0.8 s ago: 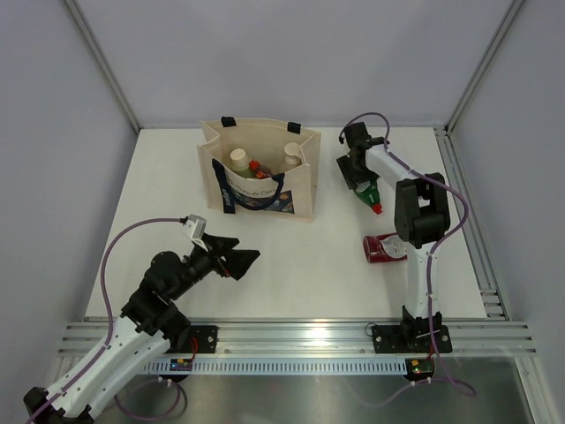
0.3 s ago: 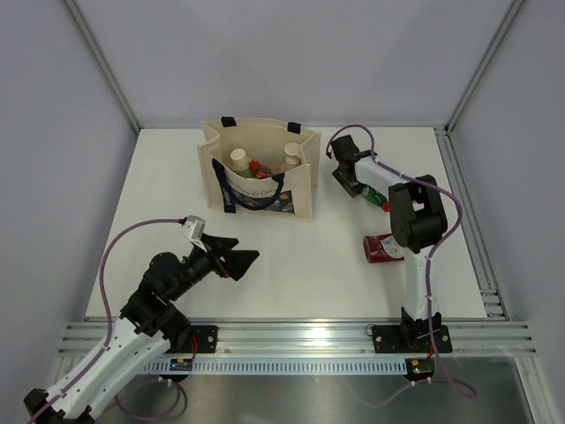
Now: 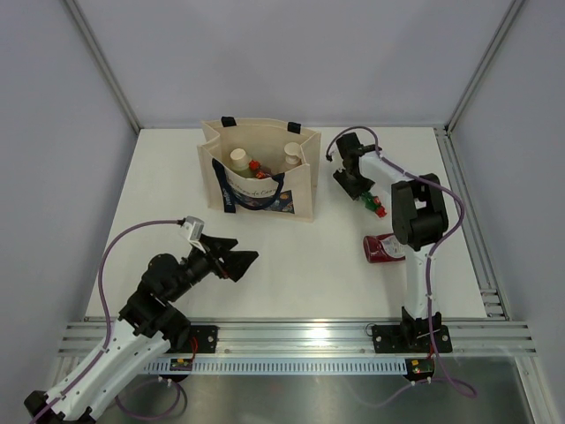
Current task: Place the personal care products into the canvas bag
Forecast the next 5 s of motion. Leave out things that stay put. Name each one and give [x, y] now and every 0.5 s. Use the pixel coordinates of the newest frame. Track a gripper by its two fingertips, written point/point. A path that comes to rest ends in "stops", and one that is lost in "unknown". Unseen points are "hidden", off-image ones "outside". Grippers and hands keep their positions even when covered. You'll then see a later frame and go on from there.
green bottle with red cap: [362, 192] [376, 186] [380, 165] [309, 142] [247, 145] [252, 168] [251, 177] stops
red bottle with red cap: [395, 247] [395, 247] [395, 247] [395, 247] [395, 247] [395, 247] [395, 247] [395, 247] [397, 241] [397, 233] [391, 231]
robot's left gripper: [237, 241]/[257, 252] [237, 243]/[257, 253] [235, 245]/[256, 256] [234, 245]/[254, 257] [234, 245]/[254, 256] [234, 245]/[255, 256] [234, 245]/[254, 256] [234, 245]/[255, 256] [235, 245]/[255, 256] [237, 246]/[257, 258] [246, 248]/[263, 263]
robot's right gripper: [358, 199]/[367, 191] [366, 194]/[376, 191] [372, 179]/[380, 182] [283, 127]/[289, 116] [251, 160]/[257, 150] [260, 172]/[273, 148] [318, 137]/[340, 110] [385, 270]/[383, 240] [391, 258]/[390, 230] [382, 233]/[388, 220] [381, 225]/[389, 221]

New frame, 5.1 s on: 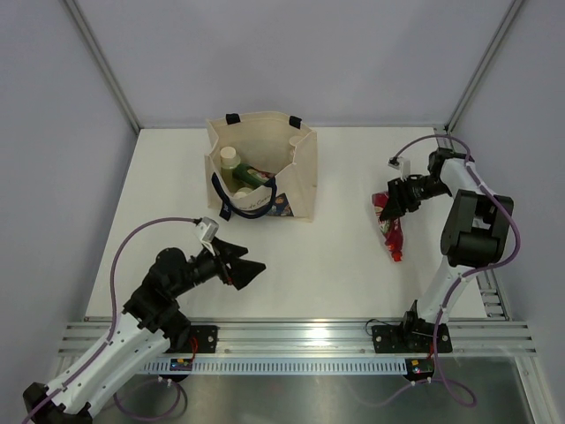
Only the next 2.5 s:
red bottle with red cap: [388, 224] [378, 197] [320, 130] [261, 126] [266, 162] [266, 163]
robot's left gripper: [248, 250]/[265, 264] [249, 250]/[266, 264] [250, 247]/[268, 261] [247, 246]/[265, 259] [241, 248]/[260, 260] [228, 241]/[250, 255]
robot's right gripper: [380, 219]/[387, 215] [371, 189]/[375, 189] [310, 122]/[313, 117] [249, 122]/[259, 114] [263, 145]/[280, 124] [343, 140]/[375, 128]

